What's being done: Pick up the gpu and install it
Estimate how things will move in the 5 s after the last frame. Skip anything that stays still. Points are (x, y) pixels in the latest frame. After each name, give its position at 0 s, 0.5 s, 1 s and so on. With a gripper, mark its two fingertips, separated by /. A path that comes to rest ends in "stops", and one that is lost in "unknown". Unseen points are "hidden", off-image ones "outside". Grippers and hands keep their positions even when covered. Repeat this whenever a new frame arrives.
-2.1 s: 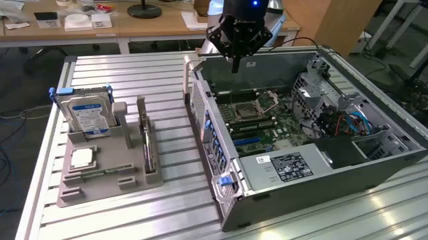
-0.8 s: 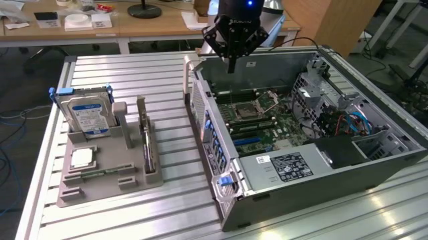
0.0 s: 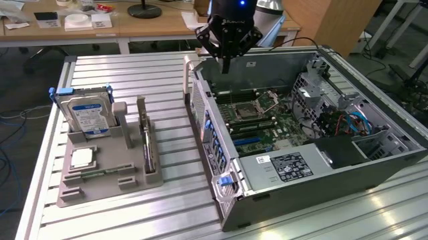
gripper: (223, 71)/(223, 71) (219, 71)/(219, 71) (215, 72)/(214, 72) (210, 72)/(210, 72) (205, 72)/(205, 72) (202, 73)/(201, 73) (198, 73)/(198, 73) (196, 74)/(196, 74) (194, 74)/(194, 75) (189, 75)/(188, 75) (183, 76)/(183, 76)

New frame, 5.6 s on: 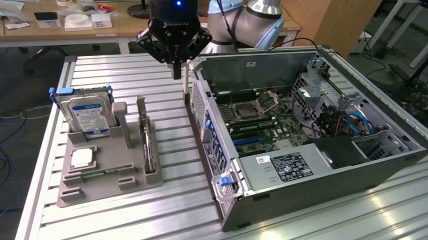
gripper: (177, 76)/(177, 76) (171, 77)/(171, 77) (165, 77)/(165, 77) (160, 78)/(159, 78) (154, 78)/(154, 78) (148, 79)/(148, 79) (142, 79)/(142, 79) (136, 80)/(136, 80) (130, 80)/(130, 80) stops

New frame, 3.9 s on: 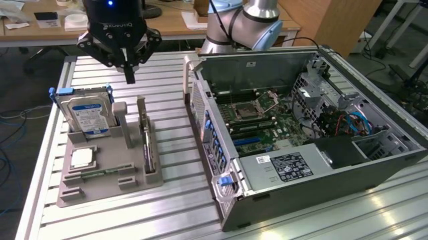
gripper: (131, 80)/(131, 80) (127, 80)/(127, 80) (127, 80)/(127, 80) (127, 80)/(127, 80) (127, 80)/(127, 81) (134, 80)/(120, 81) (138, 79)/(115, 81) (141, 81)/(113, 83) (142, 85)/(114, 87) (142, 88)/(115, 91) (143, 92)/(116, 94)

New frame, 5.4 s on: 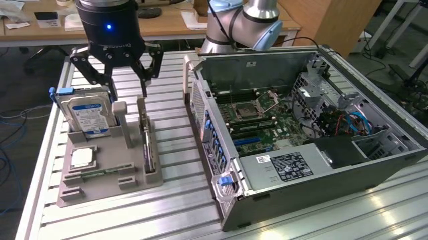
gripper: (143, 94)/(116, 97) (143, 96)/(117, 99) (144, 99)/(117, 101) (144, 102)/(118, 105) (145, 107)/(119, 110) (145, 109)/(120, 112) (147, 111)/(121, 114) (148, 112)/(122, 115) (148, 114)/(123, 117) (152, 115)/(120, 119) (152, 118)/(121, 122)

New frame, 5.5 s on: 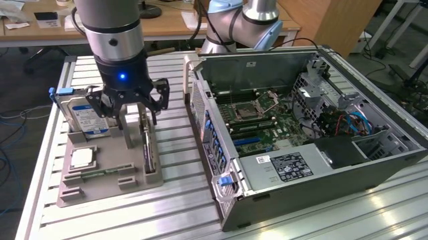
gripper: (153, 122)/(122, 126) (153, 125)/(123, 128) (154, 128)/(124, 132) (155, 131)/(126, 135) (156, 134)/(127, 138) (157, 137)/(128, 141) (158, 139)/(130, 143) (158, 141)/(130, 145) (158, 144)/(131, 148) (159, 146)/(132, 150) (159, 148)/(133, 152)

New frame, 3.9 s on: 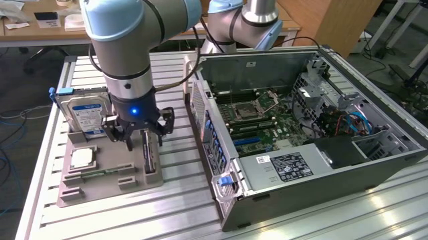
gripper: (158, 143)/(131, 147) (159, 146)/(132, 149) (160, 148)/(133, 151) (160, 148)/(133, 152) (160, 148)/(133, 152) (159, 148)/(133, 152) (159, 148)/(133, 152) (158, 148)/(135, 152) (155, 149)/(138, 152) stops

